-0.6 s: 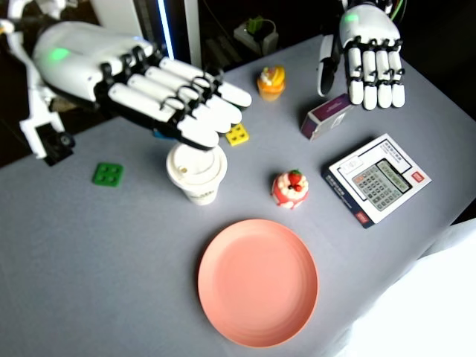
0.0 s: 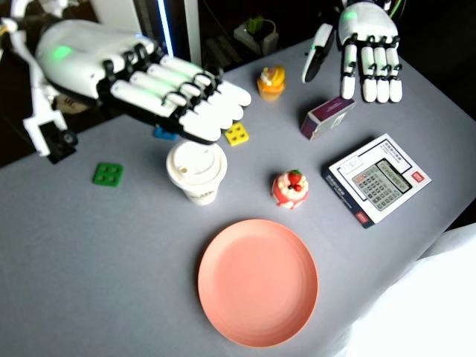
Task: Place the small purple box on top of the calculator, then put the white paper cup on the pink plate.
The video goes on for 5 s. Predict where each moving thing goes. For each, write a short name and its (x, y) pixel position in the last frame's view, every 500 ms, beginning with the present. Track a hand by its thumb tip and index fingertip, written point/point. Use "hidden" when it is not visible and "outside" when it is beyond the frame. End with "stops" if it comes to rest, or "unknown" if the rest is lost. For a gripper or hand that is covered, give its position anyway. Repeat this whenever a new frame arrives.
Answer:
small purple box: (328, 117) (328, 117) (328, 115) (343, 114) (378, 129) (388, 151) (381, 161) stops
left robot hand: (199, 94)/(248, 100) (196, 98)/(246, 105) (193, 102)/(243, 111) (194, 103)/(243, 113) (194, 105)/(244, 116) (193, 108)/(243, 119) (193, 109)/(242, 120) (194, 105)/(244, 113) (196, 113)/(247, 120) (195, 135)/(249, 151) (190, 151)/(248, 174)
right robot hand: (306, 80)/(347, 97) (308, 93)/(344, 118) (312, 103)/(340, 132) (335, 104)/(352, 128) (364, 121)/(386, 147) (372, 147)/(395, 169) (365, 153)/(399, 184) (359, 141)/(414, 176) (347, 119)/(411, 141) (342, 110)/(401, 123) (346, 111)/(398, 121)

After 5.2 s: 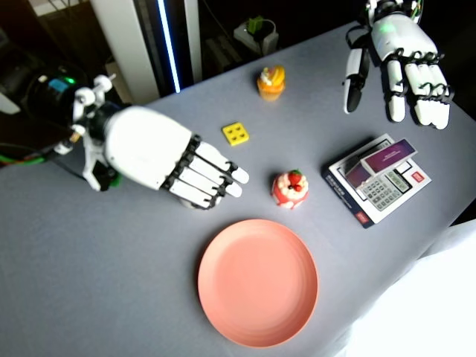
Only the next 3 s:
white paper cup: (197, 171) hidden hidden hidden (263, 256) stops
left robot hand: (186, 155)/(247, 179) (186, 153)/(239, 176) (209, 180)/(266, 215) (232, 207)/(293, 255) (255, 234)/(320, 295) (253, 209)/(333, 246) (250, 183)/(346, 197)
right robot hand: (348, 112)/(397, 120) (347, 112)/(395, 122) (346, 111)/(394, 120) (345, 110)/(393, 119) (344, 109)/(392, 117) (344, 106)/(395, 113) (344, 103)/(398, 109)

